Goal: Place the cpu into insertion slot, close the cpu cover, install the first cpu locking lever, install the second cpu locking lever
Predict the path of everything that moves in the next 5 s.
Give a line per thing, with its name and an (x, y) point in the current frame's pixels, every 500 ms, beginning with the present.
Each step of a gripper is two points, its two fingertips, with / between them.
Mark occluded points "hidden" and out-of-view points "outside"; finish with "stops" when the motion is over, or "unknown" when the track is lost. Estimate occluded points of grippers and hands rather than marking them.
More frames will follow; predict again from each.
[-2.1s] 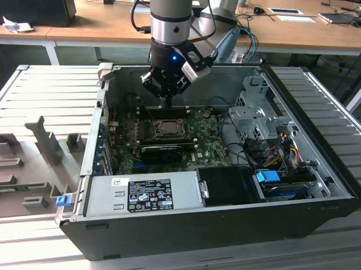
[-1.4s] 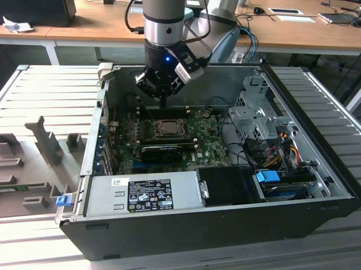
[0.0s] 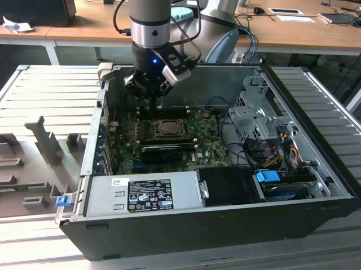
gripper: (153, 113)/(153, 113) (152, 114)/(152, 114) (151, 115)/(150, 115) (149, 115)/(148, 115) (145, 116)/(145, 116) (141, 116)/(141, 116) (140, 115)/(139, 115) (140, 112)/(139, 112) (142, 112)/(142, 112) (145, 112)/(145, 112) (147, 112)/(147, 112)

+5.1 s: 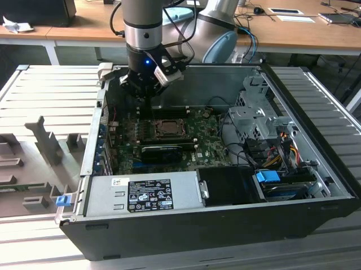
metal CPU locking lever: (152, 109) (152, 109) (154, 109) (155, 109) (155, 109) (156, 109) (160, 111) (166, 115) stops
gripper: (148, 112)/(147, 112) (149, 112)/(148, 112) (151, 112)/(150, 112) (151, 112)/(151, 112) (153, 112)/(152, 112) (154, 112)/(153, 112) (155, 112)/(154, 112) (157, 112)/(157, 112) (160, 110)/(160, 110) (161, 111)/(160, 111) (163, 115)/(163, 115)

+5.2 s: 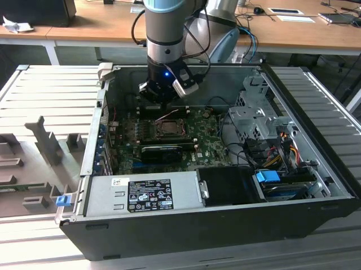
gripper: (164, 115)/(164, 115) (167, 116)/(167, 116) (170, 117)/(170, 117) (171, 118)/(171, 118) (173, 118)/(173, 118) (174, 118)/(174, 118) (176, 120)/(175, 120) stops

